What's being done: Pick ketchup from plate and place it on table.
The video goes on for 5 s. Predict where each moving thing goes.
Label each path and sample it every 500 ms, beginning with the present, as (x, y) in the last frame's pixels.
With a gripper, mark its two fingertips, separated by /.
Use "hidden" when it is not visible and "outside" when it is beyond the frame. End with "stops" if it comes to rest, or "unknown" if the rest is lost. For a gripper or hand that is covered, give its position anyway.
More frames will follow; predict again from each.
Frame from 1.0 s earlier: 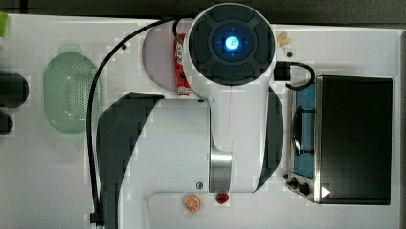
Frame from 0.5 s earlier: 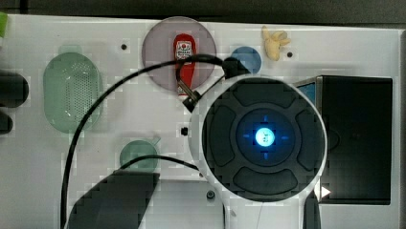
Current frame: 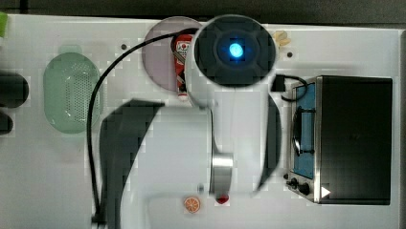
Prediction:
red ketchup bottle: (184, 64) (184, 64) hidden hidden hidden hidden hidden (187, 66) (205, 69) (228, 73) (240, 92)
gripper: (226, 116)/(195, 88) (213, 108)/(183, 92) (205, 84)/(175, 77) (205, 80)/(178, 77) (201, 70)/(175, 67) (200, 64)/(175, 61) (195, 66)/(177, 65) (197, 70)/(179, 68) (204, 53)/(181, 48) (232, 57)/(207, 47) (251, 109)/(230, 97)

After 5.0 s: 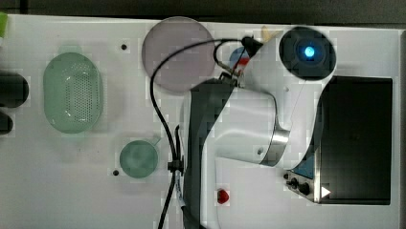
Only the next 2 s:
red ketchup bottle: (242, 90) (222, 114) (213, 128) hidden hidden
gripper: (252, 106)/(230, 94) (236, 129)/(216, 117) (227, 145)/(209, 136) (225, 146)/(202, 134) (232, 137)/(206, 120)

